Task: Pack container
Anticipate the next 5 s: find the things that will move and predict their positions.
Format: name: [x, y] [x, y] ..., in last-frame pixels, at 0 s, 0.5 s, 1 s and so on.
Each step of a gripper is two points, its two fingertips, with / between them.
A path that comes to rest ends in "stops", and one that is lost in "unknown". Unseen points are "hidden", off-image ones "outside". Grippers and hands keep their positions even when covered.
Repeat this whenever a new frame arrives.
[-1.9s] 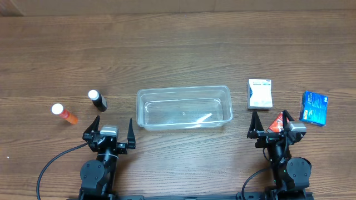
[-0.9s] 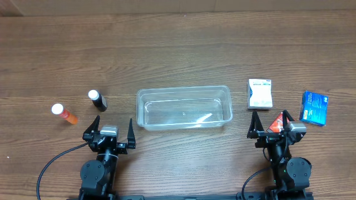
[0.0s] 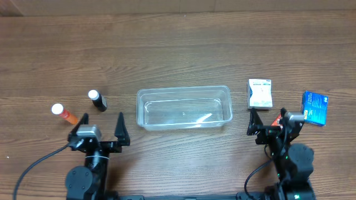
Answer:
dark bottle with white cap: [98, 101] hidden [98, 101] [98, 101] [98, 101] [99, 101] [99, 101] [129, 93] [154, 104] [150, 105] [148, 105]
robot's left gripper: [90, 115]/[121, 114] [82, 98]/[117, 95] [69, 95]/[102, 85] [82, 95]/[109, 85] [91, 99]/[107, 94] [92, 99]/[103, 95] [94, 97]/[100, 95] [117, 81]/[125, 80] [149, 99]/[156, 98] [146, 101]/[153, 101] [138, 98]/[156, 96]
robot's right gripper: [253, 110]/[281, 110] [254, 85]/[284, 88] [259, 85]/[289, 90] [259, 84]/[290, 90] [257, 85]/[287, 91] stops

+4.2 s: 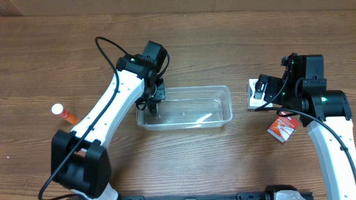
orange tube with white cap: [65, 114] [65, 114] [65, 114] [65, 114] [65, 114] [65, 114] [65, 115] [99, 96] hidden [145, 118] [142, 117]
robot's left gripper: [147, 100]/[154, 100] [143, 101]/[152, 100] [133, 84]/[162, 82] [70, 85]/[103, 71] [37, 122]/[61, 99] [56, 124]/[75, 107] [63, 118]/[68, 113] [84, 98]/[90, 95] [141, 110]/[147, 109] [143, 118]/[149, 117] [137, 120]/[156, 116]

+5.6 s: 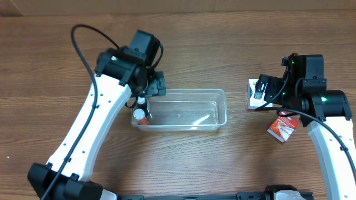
white box: [260, 94] [260, 94] [260, 94] [260, 94] [261, 94] [262, 95] [234, 83] [210, 109] [210, 111] [210, 114] [210, 114]
robot's left gripper: [127, 95]/[158, 90] [76, 85]/[107, 69] [71, 85]/[101, 69] stops
robot's right gripper: [258, 86]/[287, 92] [263, 77]/[294, 83] [255, 85]/[281, 90] [248, 92]/[273, 96] [248, 97]/[270, 100] [253, 96]/[269, 98] [221, 87]/[242, 86] [201, 114]/[220, 112] [196, 115]/[221, 113] [237, 53]/[270, 60] [318, 84]/[346, 98]

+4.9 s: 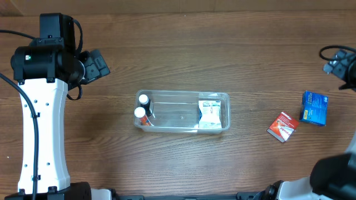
blue box: [314, 108] [314, 108] [314, 110] [315, 117] [314, 114] [306, 92] [239, 95] [195, 111] [189, 114] [187, 113] [185, 112]
robot's right gripper: [332, 69]/outside [306, 93]/[333, 102] [310, 98]/[336, 109] [302, 105]/[326, 115] [304, 105]/[323, 115] [303, 71]/[325, 83] [218, 77]/[242, 82] [178, 97]/[201, 98] [176, 103]/[198, 104] [175, 104]/[196, 105] [174, 103]/[201, 103]

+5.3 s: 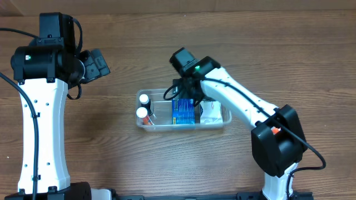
white box: [211, 111] [211, 107] [210, 104] [210, 101] stops
red and white box: [282, 126] [282, 126] [282, 126] [282, 126] [282, 126] [282, 126] [282, 127] [264, 112] [246, 97] [217, 93] [213, 97]
robot's right gripper: [181, 95]/[207, 95] [187, 92]/[213, 90] [282, 70]/[304, 94] [292, 100]/[312, 122] [281, 113]/[305, 128] [278, 114]/[303, 129] [272, 121]/[294, 133] [276, 123]/[292, 132] [257, 82]/[277, 86] [208, 90]/[227, 86] [200, 100]/[226, 94]

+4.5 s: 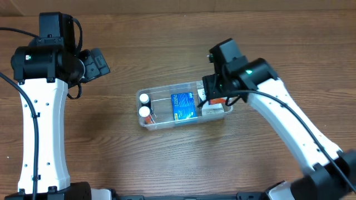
orange tube with white cap: [146, 116] [146, 116] [146, 116] [146, 116] [141, 115] stops
red and white box: [217, 93] [213, 97] [211, 100] [211, 100] [207, 103] stops
robot's left gripper: [71, 82]/[102, 67] [71, 82]/[102, 67] [71, 82]/[102, 67] [71, 82]/[102, 67] [71, 82]/[102, 67] [71, 82]/[102, 67] [71, 83]/[102, 68] [77, 92]/[111, 83] [81, 141]/[112, 130] [83, 149]/[113, 137] [83, 149]/[113, 137]
robot's right gripper: [208, 90]/[227, 86] [200, 100]/[226, 94] [206, 89]/[230, 85] [243, 88]/[250, 89] [230, 108]/[238, 108] [228, 104]/[237, 104] [237, 43]/[267, 45] [260, 55]/[294, 62] [267, 114]/[299, 120] [267, 119]/[298, 126] [272, 116]/[308, 117]

